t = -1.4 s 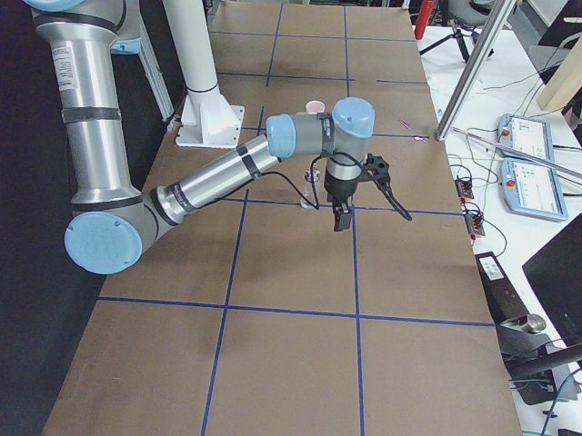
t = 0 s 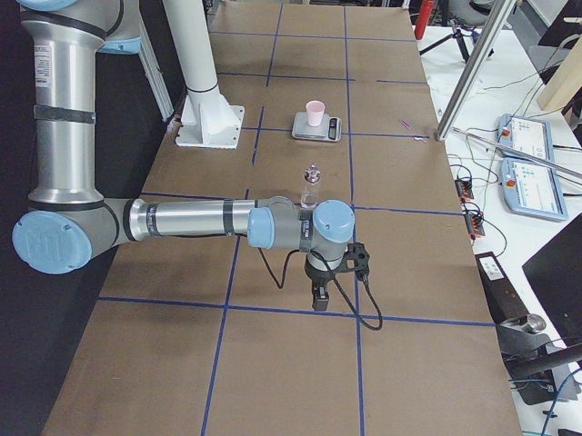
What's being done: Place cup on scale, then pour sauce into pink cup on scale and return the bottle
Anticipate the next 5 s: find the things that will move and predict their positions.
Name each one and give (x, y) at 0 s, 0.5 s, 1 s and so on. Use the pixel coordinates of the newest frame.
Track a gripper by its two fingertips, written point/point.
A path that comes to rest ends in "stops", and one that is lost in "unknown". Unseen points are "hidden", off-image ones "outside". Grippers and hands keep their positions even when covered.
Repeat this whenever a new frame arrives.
robot's right gripper: (313, 274)/(316, 305) (312, 276)/(314, 308) (310, 280)/(311, 313) (310, 289)/(308, 323) (317, 293)/(312, 327) (320, 298)/(314, 332) (321, 297)/(315, 331) (318, 298)/(314, 333) (314, 297)/(311, 331) stops

